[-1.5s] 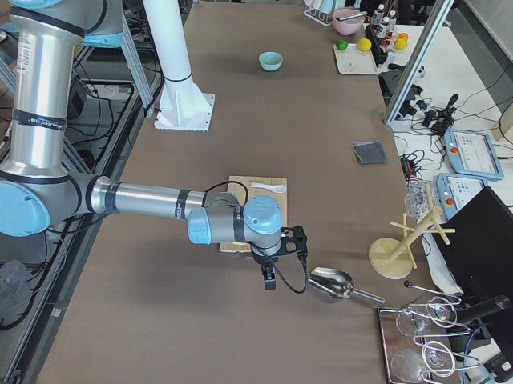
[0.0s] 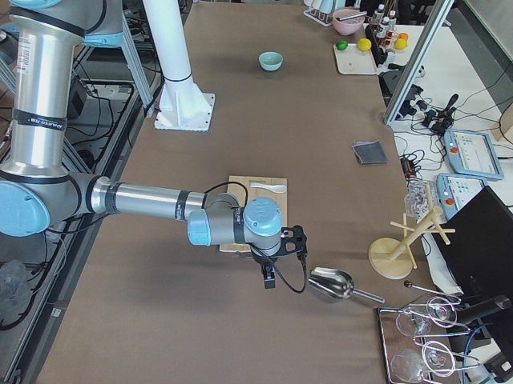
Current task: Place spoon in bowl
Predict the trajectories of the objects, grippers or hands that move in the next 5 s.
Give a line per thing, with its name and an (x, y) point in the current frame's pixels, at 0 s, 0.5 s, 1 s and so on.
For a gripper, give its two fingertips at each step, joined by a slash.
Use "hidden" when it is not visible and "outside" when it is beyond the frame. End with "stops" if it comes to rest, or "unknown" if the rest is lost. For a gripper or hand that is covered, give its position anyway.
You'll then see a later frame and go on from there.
light green bowl: (271, 61) (271, 61) (271, 61) (271, 61) (271, 61) (271, 61) (271, 61) (271, 61) (272, 66) (273, 73) (271, 84)
robot's left gripper: outside/(273, 2) outside/(274, 2) outside/(273, 2) outside/(273, 2) (276, 8)/(274, 13) (273, 32)/(272, 37) (269, 47)/(266, 53) (268, 53)/(266, 58) (268, 57)/(267, 57) (270, 61)/(270, 61) (267, 82)/(267, 82)
robot's right gripper: (265, 252)/(269, 281) (266, 248)/(269, 276) (266, 246)/(270, 275) (267, 245)/(271, 273) (269, 237)/(273, 265) (275, 220)/(279, 247) (268, 214)/(275, 238) (266, 212)/(272, 237) (265, 212)/(271, 236) (264, 201)/(270, 224) (262, 183)/(265, 205)

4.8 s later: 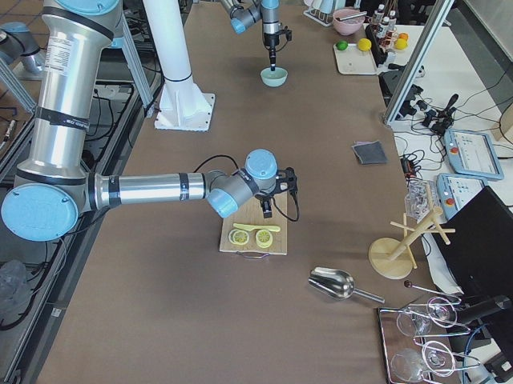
light green bowl: (274, 77) (267, 94) (267, 102) (267, 106) (267, 107) (267, 108) (267, 108) (267, 109) hidden hidden (267, 109)
white spoon: (270, 188) (270, 188) (270, 188) (270, 188) (270, 188) (270, 187) (270, 187) (271, 184) (275, 165) (274, 136) (266, 111)
robot's left gripper: (270, 73)/(271, 73) (263, 92)/(263, 93) (263, 99)/(263, 99) (264, 99)/(264, 100) (264, 99)/(264, 100) (264, 93)/(265, 102) (265, 92)/(266, 101) (265, 92)/(266, 101) (266, 89)/(267, 98) (271, 75)/(271, 84) (281, 57)/(280, 66)
robot's right gripper: (263, 189)/(266, 212) (261, 176)/(262, 197) (260, 169)/(260, 189) (263, 175)/(262, 192) (267, 174)/(266, 190) (267, 178)/(265, 192) (265, 181)/(264, 189) (265, 182)/(265, 184) (268, 167)/(268, 168) (272, 132)/(272, 133) (257, 99)/(257, 100)

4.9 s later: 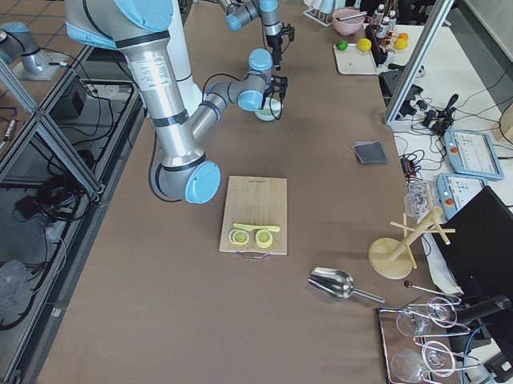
robot's left gripper: (280, 60)/(278, 69) (286, 49)/(284, 57) (287, 48)/(284, 56) (287, 47)/(285, 56) (288, 32)/(284, 40) (283, 13)/(279, 19) (280, 4)/(277, 10) outside/(279, 5) stops
robot's right gripper: (259, 101)/(259, 103) (251, 96)/(251, 97) (255, 99)/(255, 102) (264, 97)/(261, 111) (286, 139)/(287, 157) (297, 202)/(303, 224) (294, 245)/(301, 271) (294, 253)/(300, 281) (296, 258)/(303, 285) (294, 259)/(300, 286) (290, 246)/(295, 274)

